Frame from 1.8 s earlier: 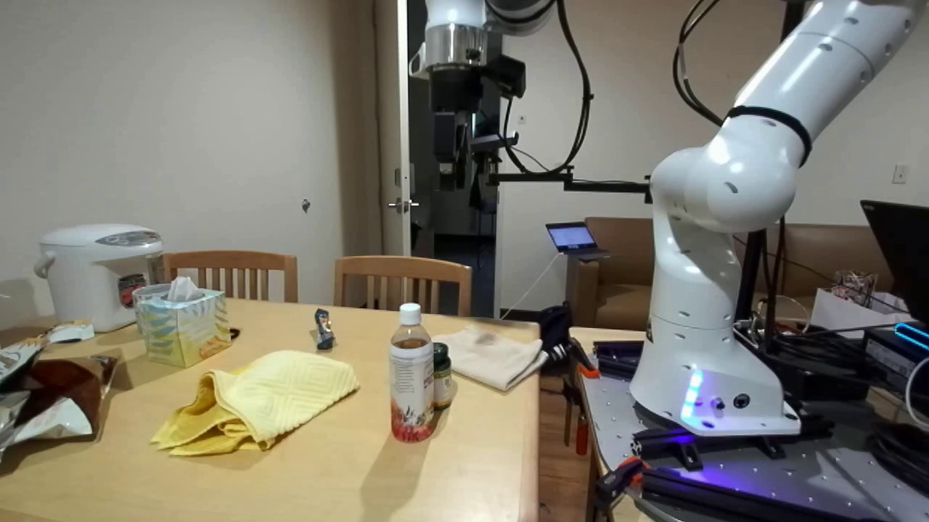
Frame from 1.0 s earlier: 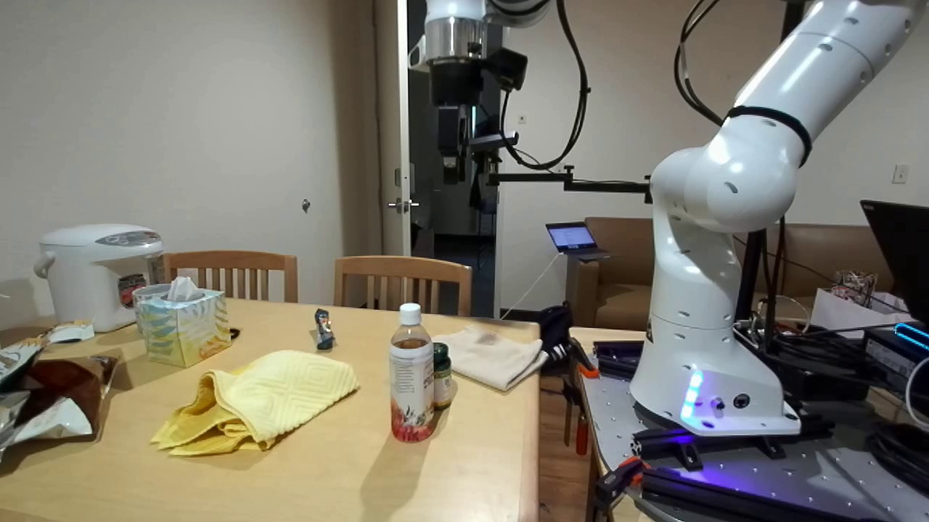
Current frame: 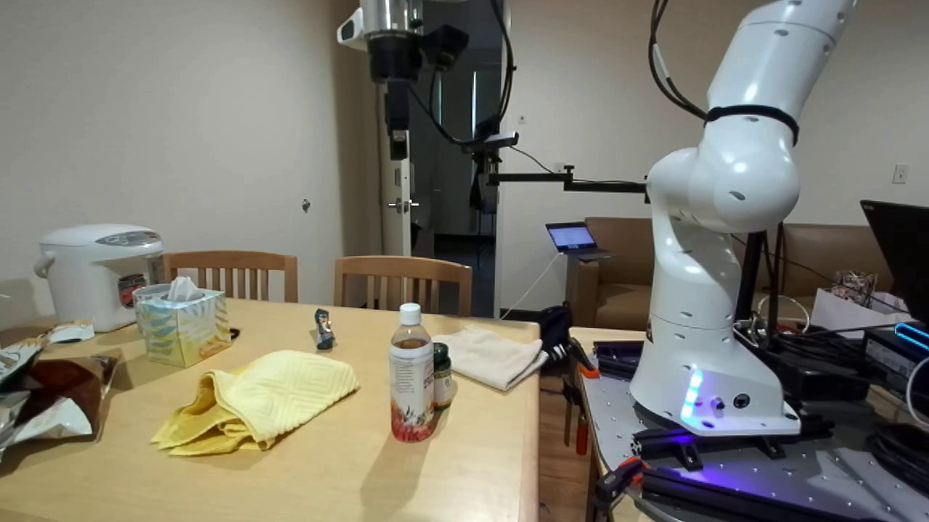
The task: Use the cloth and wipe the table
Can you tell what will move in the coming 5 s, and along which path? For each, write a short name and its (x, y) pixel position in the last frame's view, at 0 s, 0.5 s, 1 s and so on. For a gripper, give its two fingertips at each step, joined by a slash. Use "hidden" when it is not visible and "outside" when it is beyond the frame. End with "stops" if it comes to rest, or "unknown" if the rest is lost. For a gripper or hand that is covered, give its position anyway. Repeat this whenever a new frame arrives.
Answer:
gripper: (397, 161)/(399, 160) (356, 189)/(355, 188) (344, 228)/(340, 232) (367, 258)/(364, 269) (353, 253)/(345, 262) (320, 282)/(303, 297) (310, 308)/(288, 328) (310, 311)/(289, 332) (302, 295)/(278, 314) (296, 319)/(270, 338) (284, 335)/(256, 355)

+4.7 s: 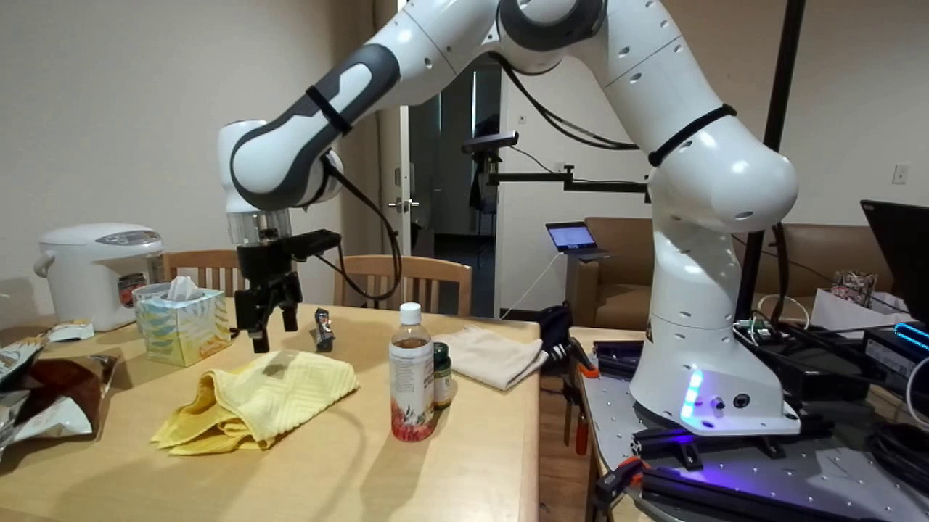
yellow cloth: (260, 400) (260, 401) (260, 402) (260, 404) (260, 400) (267, 392) (287, 378) (308, 364) (322, 351) (330, 343) (330, 346)
gripper: (292, 331)/(265, 351) (279, 344)/(251, 365) (281, 361)/(253, 384) (281, 373)/(264, 389) (277, 377)/(273, 380) (288, 369)/(287, 370) (308, 359)/(307, 360) (331, 350)/(330, 351) (338, 333)/(336, 334) (349, 330)/(347, 330) (354, 336)/(352, 336)

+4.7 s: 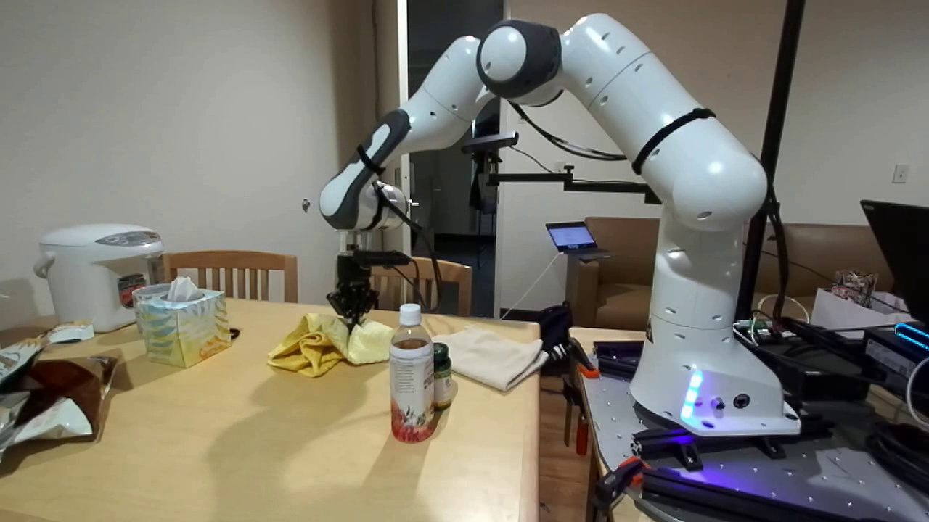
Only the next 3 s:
yellow cloth: (334, 342) (327, 349) (308, 370) (292, 387) (283, 391) (270, 385) (257, 379)
gripper: (355, 333)/(353, 334) (348, 342)/(346, 342) (326, 360)/(324, 361) (313, 373)/(311, 374) (307, 375)/(305, 376) (287, 370)/(286, 372) (274, 350)/(272, 351)

